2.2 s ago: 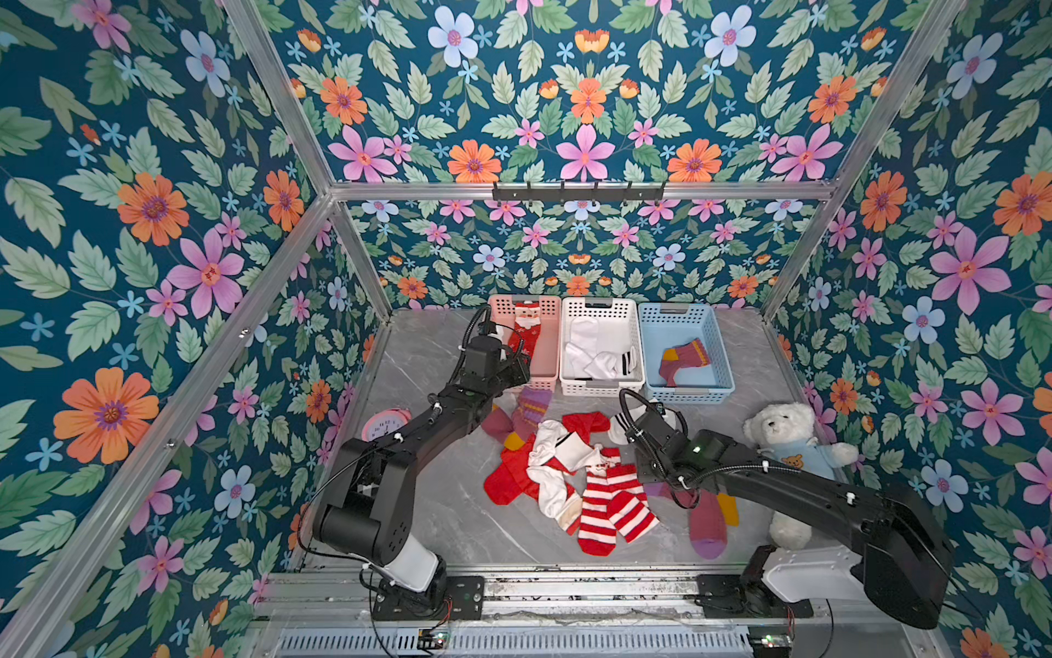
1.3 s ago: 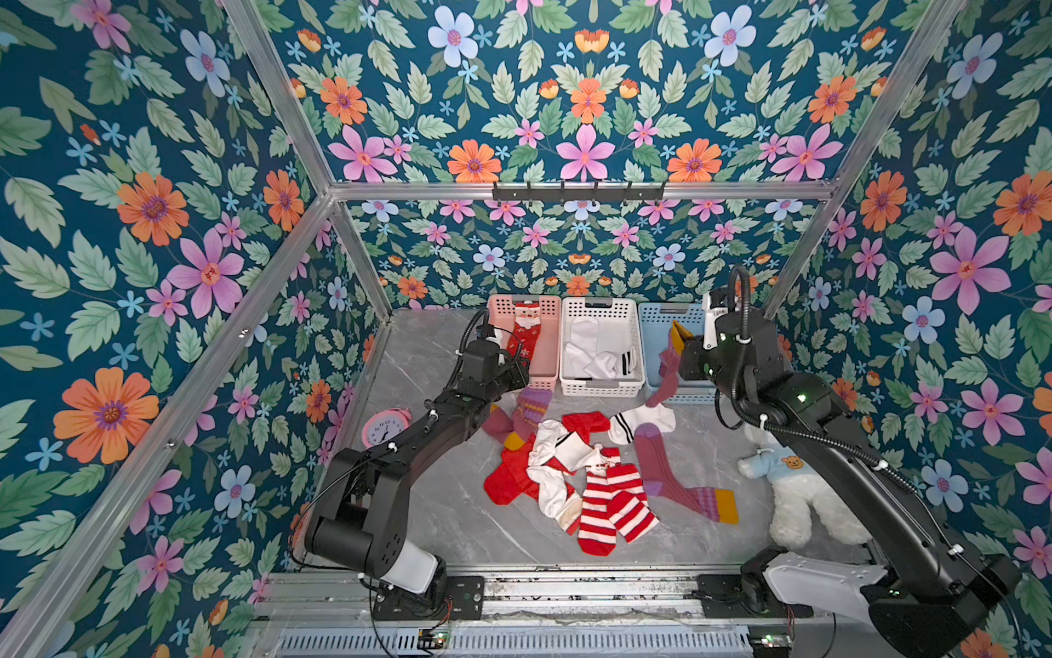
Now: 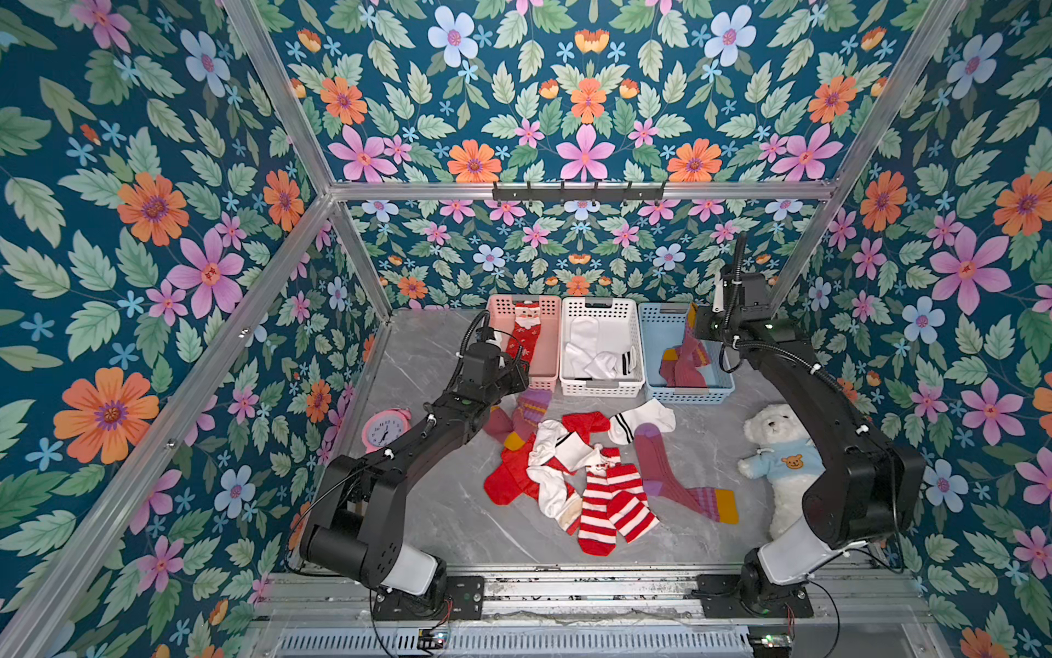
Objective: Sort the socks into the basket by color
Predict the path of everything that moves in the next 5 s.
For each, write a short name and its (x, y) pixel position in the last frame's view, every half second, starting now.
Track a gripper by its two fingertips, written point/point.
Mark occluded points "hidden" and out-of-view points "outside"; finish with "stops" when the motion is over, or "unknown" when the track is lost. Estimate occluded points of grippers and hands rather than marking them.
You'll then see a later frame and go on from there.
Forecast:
left gripper: (508, 370)/(526, 375) (506, 375)/(523, 380) (504, 380)/(520, 385) (503, 382)/(519, 387) (504, 385)/(521, 390) (508, 398)/(526, 403) (513, 426)/(531, 432) (505, 445)/(522, 453) stops
right gripper: (692, 322)/(695, 317) (677, 322)/(681, 317) (662, 332)/(667, 325) (658, 338)/(665, 328) (667, 345)/(673, 333) (667, 382)/(672, 368) (661, 406)/(666, 393) (658, 408)/(663, 395) stops

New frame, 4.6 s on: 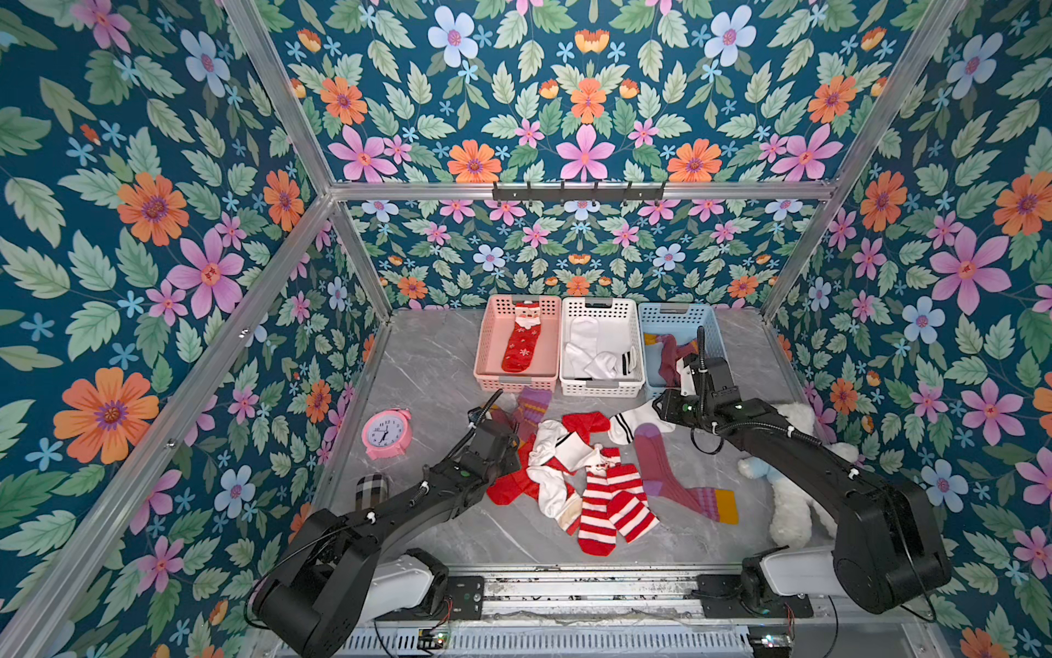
red patterned Christmas sock: (536, 479) (536, 479) (535, 477) (531, 470) (510, 453) (491, 419) (478, 393) hidden (491, 326) hidden hidden
plain white sock: (551, 487) (551, 487) (549, 486) (541, 479) (526, 463) (532, 467) (539, 472) stops
left gripper: (503, 449)/(519, 457) (507, 451)/(517, 456) (509, 451)/(514, 455) (505, 446)/(510, 449) (494, 427)/(499, 430) (487, 400)/(492, 403) (489, 365)/(494, 368) (505, 333)/(510, 337) (525, 312)/(530, 316) stops

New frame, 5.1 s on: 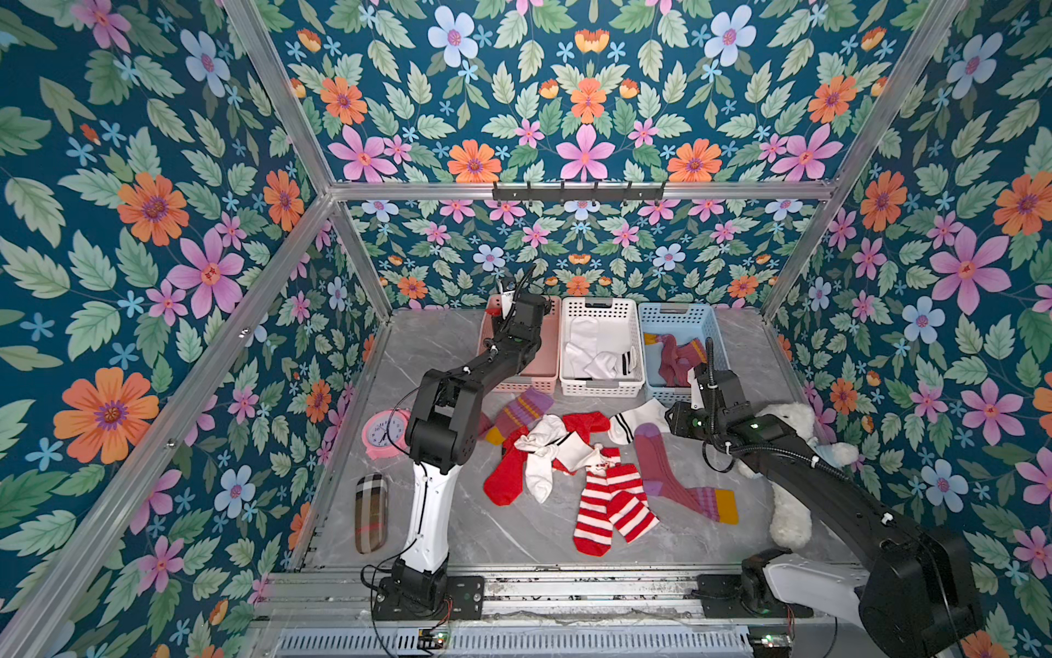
maroon sock with yellow cuff: (677, 482) (677, 482) (677, 482) (677, 482) (677, 482) (677, 482) (678, 475) (672, 441) (670, 376) (685, 335) (698, 304)
left gripper: (533, 309)/(537, 313) (524, 313)/(541, 317) (514, 327)/(532, 332) (503, 356)/(521, 361) (501, 376)/(519, 381) (501, 377)/(519, 382) (501, 377)/(519, 382) (501, 377)/(519, 382) (501, 380)/(519, 385) stops
right gripper: (666, 421)/(671, 408) (667, 422)/(672, 409) (663, 428)/(668, 415) (651, 437)/(655, 424) (638, 441)/(642, 428) (636, 438)/(638, 433) (644, 427)/(647, 422) (659, 401)/(662, 396) (682, 347)/(685, 342) (702, 298)/(705, 293) (714, 264)/(717, 259)

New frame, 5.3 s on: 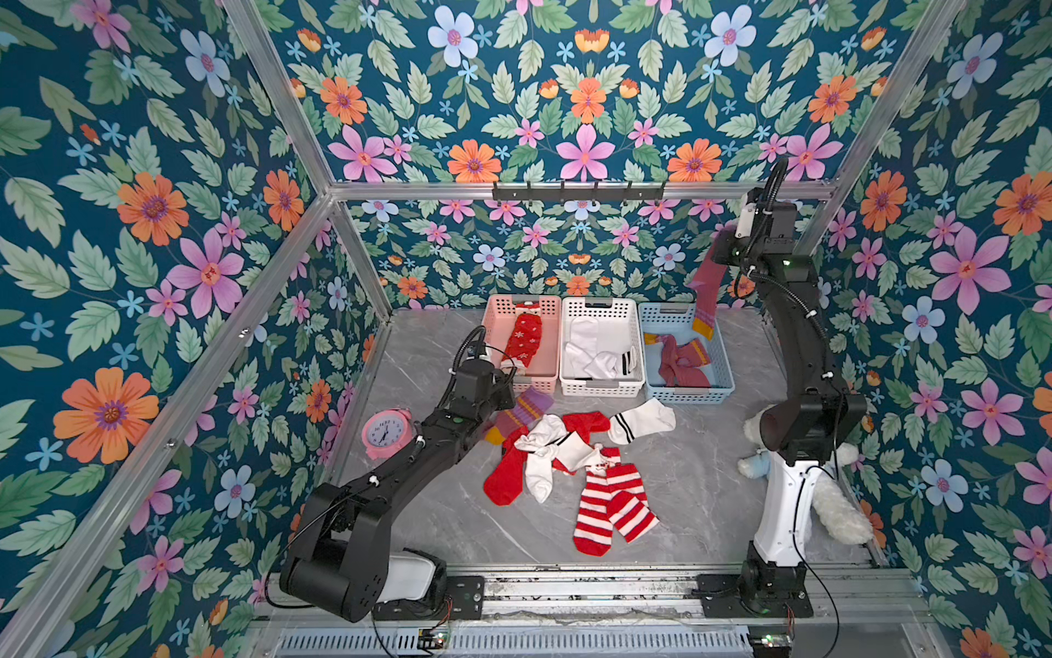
maroon sock with yellow cuff: (710, 281) (681, 331) (678, 355) stops
left gripper: (496, 387)/(515, 392) (497, 389)/(515, 393) (498, 390)/(516, 395) (498, 392)/(516, 396) (498, 392)/(516, 397) (496, 396)/(514, 400) (487, 406)/(505, 411) (478, 413)/(496, 418) (477, 416)/(495, 421) (483, 418)/(488, 419) (480, 410)/(485, 411)
right gripper: (720, 245)/(723, 240) (694, 301)/(697, 296) (679, 345)/(682, 340) (669, 358)/(673, 352) (668, 357)/(673, 346) (672, 351)/(679, 338) (669, 363)/(676, 350) (672, 381)/(678, 368) (672, 388)/(679, 375) stops

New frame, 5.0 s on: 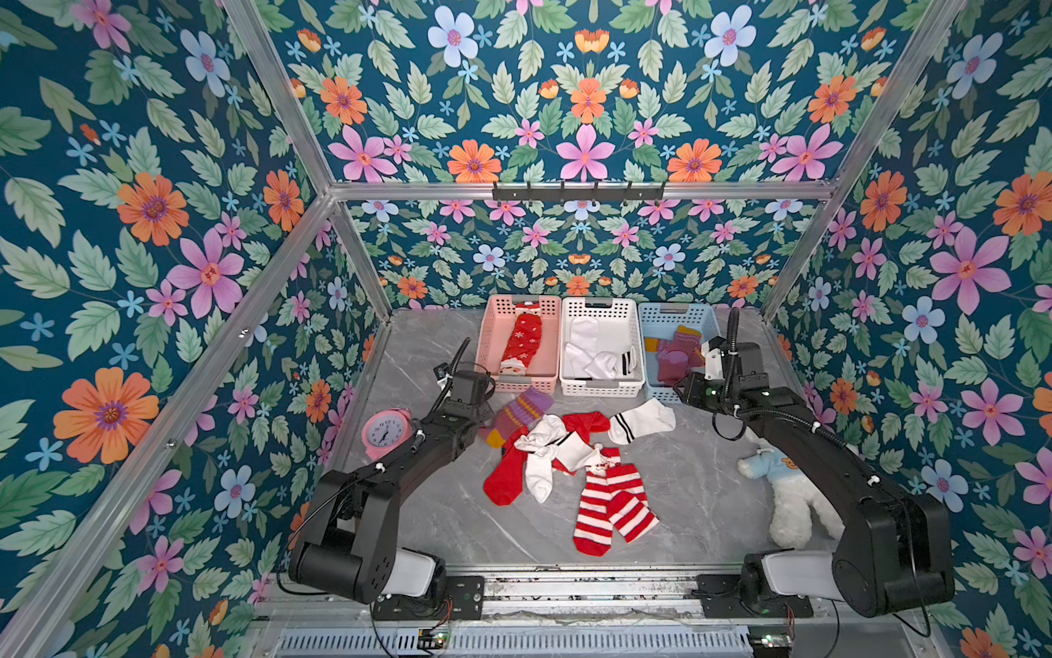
purple sock with yellow stripes: (508, 416) (496, 388) (502, 348) (553, 321) (607, 304) (639, 311) (659, 325) (674, 340) (683, 355) stops
left gripper: (480, 410)/(485, 411) (480, 361)/(485, 364) (495, 314)/(500, 317) (542, 281)/(547, 286) (600, 259)/(603, 265) (636, 267)/(639, 273) (655, 286)/(658, 291) (669, 309)/(671, 316) (686, 330)/(687, 341) (672, 333)/(671, 346) (623, 343)/(622, 358)
right gripper: (676, 393)/(682, 380) (676, 394)/(683, 381) (679, 395)/(685, 382) (687, 396)/(694, 383) (697, 401)/(704, 388) (704, 409)/(711, 396) (710, 416)/(717, 402) (710, 420)/(717, 407) (710, 421)/(717, 408) (710, 419)/(717, 406) (701, 419)/(708, 406)

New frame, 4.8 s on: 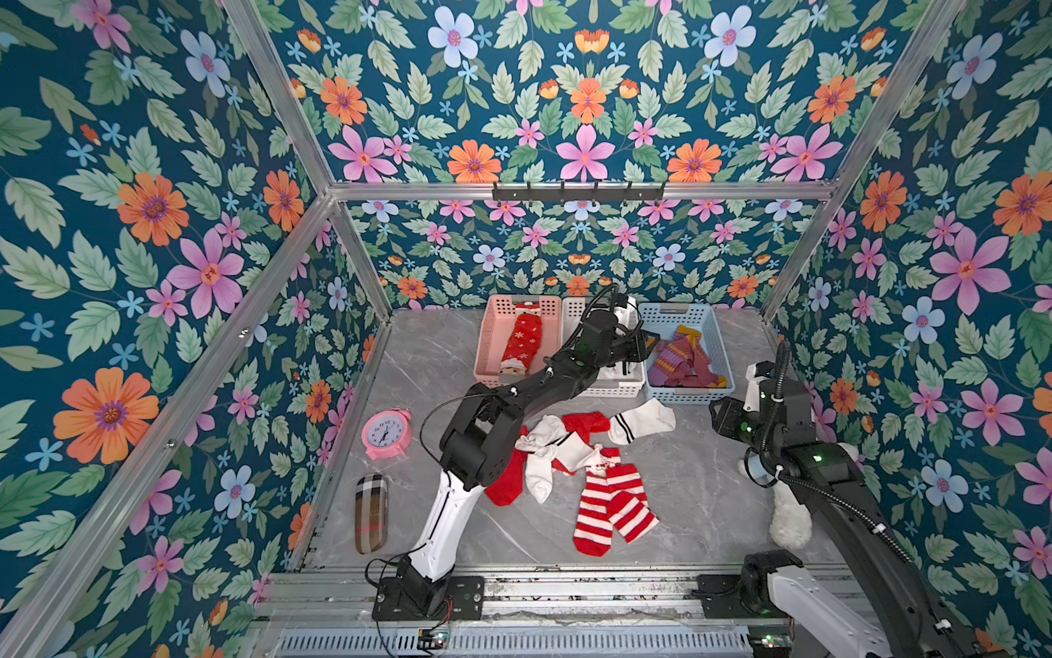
white sock with black stripes: (641, 423) (641, 423) (641, 423) (641, 423) (641, 423) (637, 413) (626, 390) (615, 366) (606, 352) stops
left gripper: (654, 336)/(653, 350) (577, 354)/(575, 370) (550, 367)/(554, 382) (536, 373)/(542, 388) (535, 373)/(541, 388) (533, 375)/(540, 390) (530, 380)/(538, 394) (526, 385)/(536, 397) (522, 391)/(533, 402) (518, 398)/(531, 408) (535, 416)/(547, 427)
right gripper: (710, 416)/(717, 403) (687, 423)/(694, 410) (656, 429)/(661, 415) (625, 431)/(629, 416) (623, 427)/(626, 418) (620, 414)/(623, 409) (615, 388)/(619, 383) (611, 361)/(614, 356) (606, 344)/(610, 337) (602, 339)/(605, 327) (613, 365)/(618, 352)

